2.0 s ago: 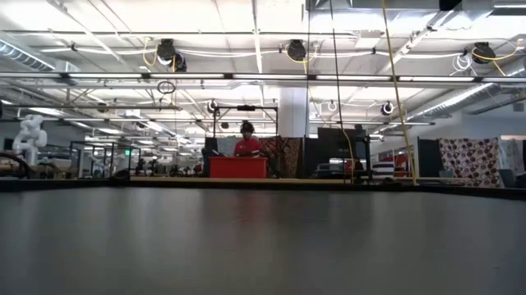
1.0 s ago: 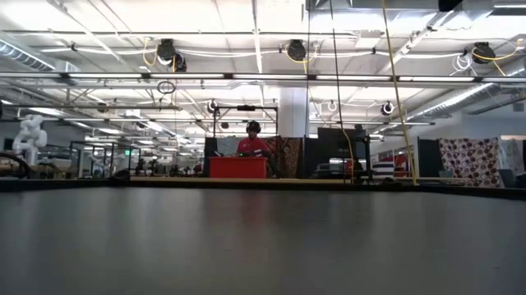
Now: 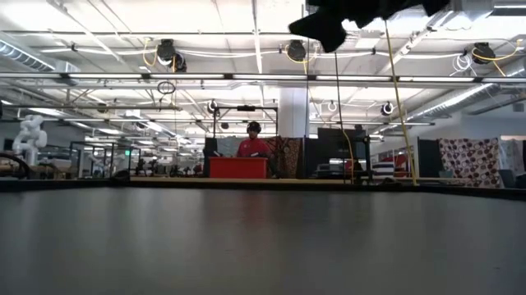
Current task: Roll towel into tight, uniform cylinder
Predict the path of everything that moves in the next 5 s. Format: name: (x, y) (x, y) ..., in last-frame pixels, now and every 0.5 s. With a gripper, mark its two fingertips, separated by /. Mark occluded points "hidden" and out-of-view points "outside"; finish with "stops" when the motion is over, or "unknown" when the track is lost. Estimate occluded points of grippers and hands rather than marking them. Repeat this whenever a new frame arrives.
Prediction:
right gripper: (289, 28)/(307, 2) (207, 23)/(209, 9) (111, 42)/(91, 15) outside outside outside outside outside outside outside outside

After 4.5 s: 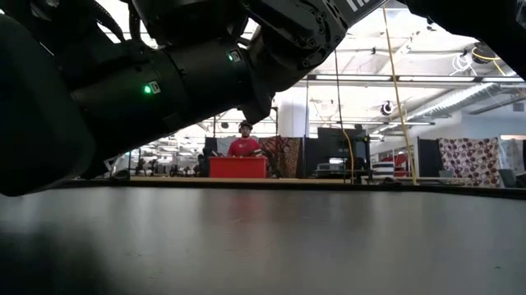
green towel: hidden hidden hidden hidden hidden hidden (19, 179) (32, 153) (117, 104) (184, 60) (250, 78)
left gripper: outside outside outside outside outside outside outside outside outside (101, 68)/(106, 63) (122, 62)/(127, 55)

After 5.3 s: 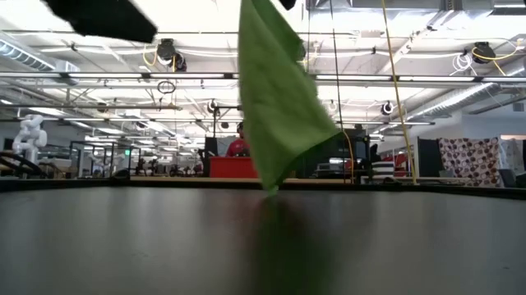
green towel: (281, 102) (278, 105) (275, 107) (261, 96) (239, 96) (243, 192) (243, 192) (243, 192) (244, 190) (250, 184) (255, 167)
left gripper: (150, 42)/(156, 31) (178, 61)/(183, 51) (205, 80)/(210, 71) (212, 74)/(216, 67) (191, 54)/(197, 49) (183, 118)/(192, 113) (153, 146)/(175, 135) (123, 173)/(157, 156) (103, 194)/(146, 174) (124, 191)/(160, 173) (161, 182)/(180, 167)
right gripper: outside outside outside (302, 20)/(309, 20) outside (314, 85)/(338, 63) (319, 119)/(346, 109) (324, 153)/(353, 155) (325, 176)/(353, 187) (308, 154)/(325, 160) (285, 114)/(293, 118)

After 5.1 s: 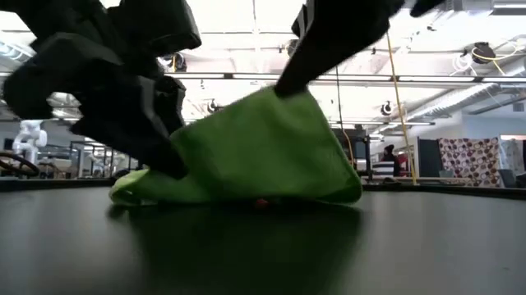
green towel: (255, 156) (252, 125) (242, 111) (268, 114) (312, 132) (363, 152) (381, 165) (382, 167) (379, 170) (349, 149) (314, 123)
left gripper: (181, 175)/(188, 162) (199, 135)/(204, 128) (210, 87)/(215, 83) (208, 80)/(213, 77) (210, 106)/(215, 103) (249, 107)/(254, 102) (295, 107)/(299, 103) (320, 155)/(325, 151) (317, 176)/(324, 173) outside outside
right gripper: (276, 92)/(283, 96) outside outside outside outside (470, 16)/(482, 20) (502, 50)/(513, 56) (502, 59)/(513, 66) (481, 75)/(491, 81) outside outside

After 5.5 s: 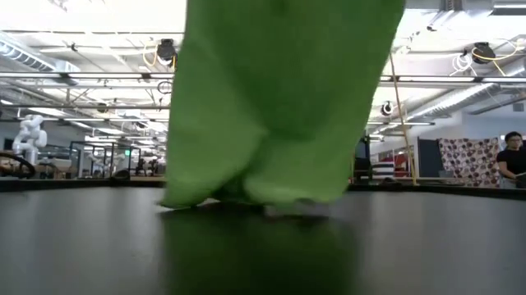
green towel: (278, 97) (286, 98) (302, 104) (320, 102) (295, 110) (298, 145) (321, 184) (321, 204) (321, 204) (319, 206) (316, 210)
left gripper: outside outside outside outside outside outside (255, 102)/(261, 99) (250, 129)/(257, 128) (226, 152)/(240, 153) (203, 185)/(221, 186) (201, 197)/(217, 197)
right gripper: outside outside outside outside outside outside (375, 82)/(382, 85) (392, 101)/(408, 98) (412, 115)/(444, 106) (421, 181)/(468, 180) (417, 201)/(478, 200)

